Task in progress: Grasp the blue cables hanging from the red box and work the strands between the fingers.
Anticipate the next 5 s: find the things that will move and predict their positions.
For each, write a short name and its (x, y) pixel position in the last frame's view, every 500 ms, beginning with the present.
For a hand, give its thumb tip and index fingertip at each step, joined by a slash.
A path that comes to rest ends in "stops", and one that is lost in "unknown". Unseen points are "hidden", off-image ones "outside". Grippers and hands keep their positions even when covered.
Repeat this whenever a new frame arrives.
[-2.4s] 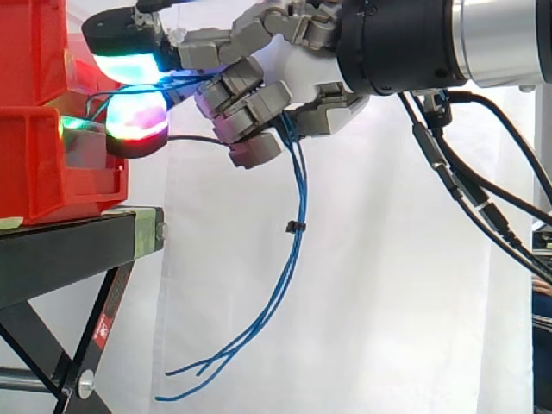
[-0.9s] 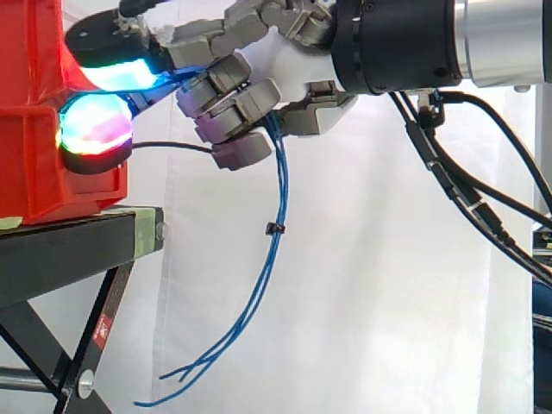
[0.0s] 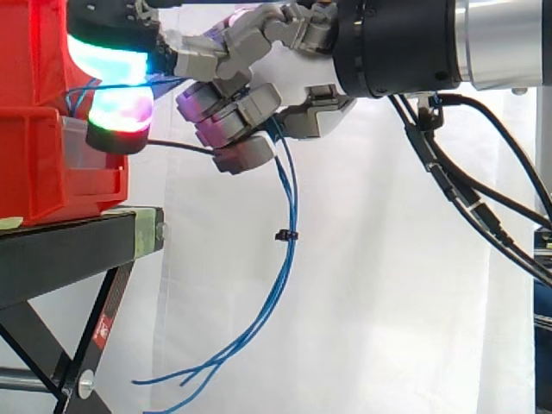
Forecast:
blue cable bundle: (287, 176) (309, 185) (324, 145) (324, 131) (316, 130) stops
five-fingered robot hand: (97, 61)/(120, 109) (134, 90)/(143, 137) (144, 70)/(156, 112) (152, 73)/(157, 108) (159, 74)/(146, 109) (164, 74)/(145, 107) (170, 67)/(146, 103) (174, 67)/(149, 102) (170, 68)/(145, 103) (165, 70)/(139, 106) (155, 64)/(140, 102)

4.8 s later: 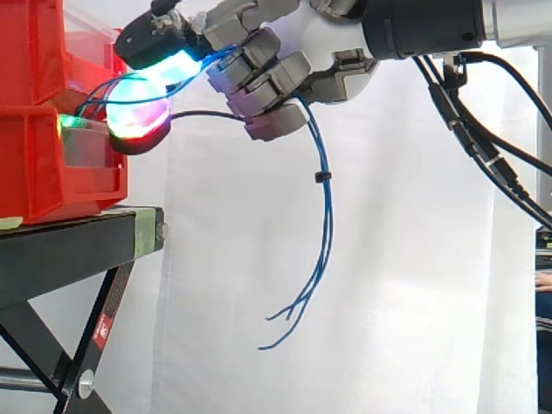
blue cable bundle: (316, 131) (315, 130) (321, 130) (329, 131) (332, 109) (336, 87) (339, 65) (336, 55) (337, 51) stops
five-fingered robot hand: (161, 71)/(135, 107) (145, 53)/(147, 94) (150, 62)/(149, 103) (161, 77)/(148, 116) (165, 55)/(160, 95) (168, 32)/(172, 73) (172, 10)/(184, 52) (168, 12)/(179, 47) (168, 21)/(169, 52) (168, 27)/(161, 56) (166, 14)/(163, 50)

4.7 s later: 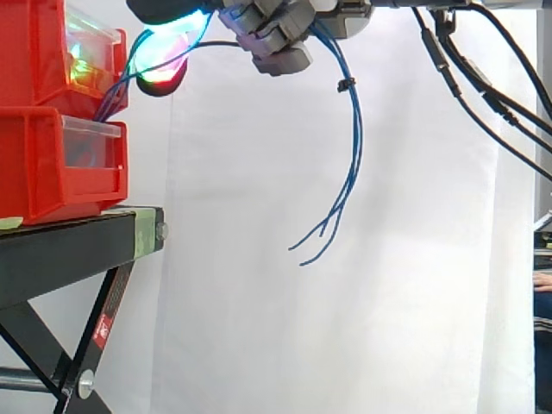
blue cable bundle: (336, 51) (336, 48) (336, 49) (342, 83) (347, 116) (342, 115) (337, 116) (325, 119) stops
five-fingered robot hand: (167, 27)/(160, 56) (166, 5)/(165, 46) (162, 15)/(162, 50) (163, 43)/(168, 73) (166, 68)/(173, 96) (169, 74)/(165, 100) (170, 74)/(159, 105) (172, 67)/(153, 102) (171, 68)/(151, 101) (169, 55)/(160, 90) (182, 57)/(153, 93)

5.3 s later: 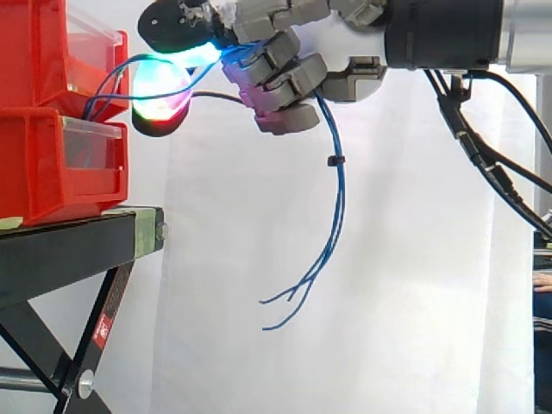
blue cable bundle: (329, 116) (347, 122) (347, 125) (349, 128) (343, 126) (347, 119) (344, 117) (339, 111) (337, 106) (336, 110) (334, 113)
five-fingered robot hand: (181, 57)/(160, 91) (179, 14)/(192, 67) (174, 35)/(179, 79) (180, 33)/(181, 86) (180, 47)/(189, 87) (177, 68)/(183, 94) (184, 80)/(173, 106) (189, 86)/(157, 105) (186, 78)/(147, 90) (184, 73)/(150, 81) (184, 70)/(153, 73)

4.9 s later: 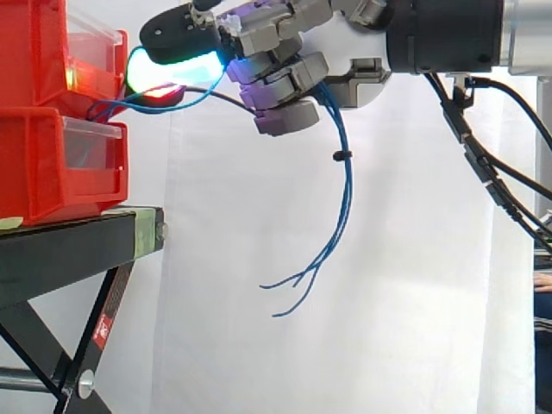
blue cable bundle: (335, 112) (333, 115) (337, 120) (337, 122) (336, 125) (337, 128) (336, 132) (332, 137) (321, 145) stops
five-fingered robot hand: (183, 70)/(153, 73) (189, 70)/(154, 74) (189, 74)/(157, 79) (192, 76)/(159, 82) (193, 49)/(179, 72) (191, 12)/(204, 58) (192, 9)/(204, 62) (190, 11)/(201, 68) (174, 30)/(183, 85) (166, 53)/(185, 92) (168, 15)/(153, 101)

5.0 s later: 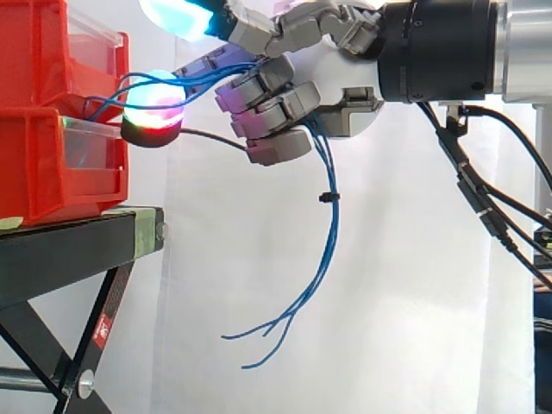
blue cable bundle: (323, 148) (322, 149) (322, 150) (322, 152) (329, 157) (336, 162) (343, 164) (346, 151) (340, 146) (337, 142) (336, 141)
five-fingered robot hand: (168, 15)/(153, 101) (170, 36)/(171, 91) (165, 71)/(167, 100) (166, 81)/(158, 108) (176, 83)/(170, 113) (187, 85)/(182, 118) (196, 78)/(195, 115) (197, 47)/(207, 90) (187, 53)/(209, 88) (181, 56)/(206, 88) (179, 55)/(202, 90)

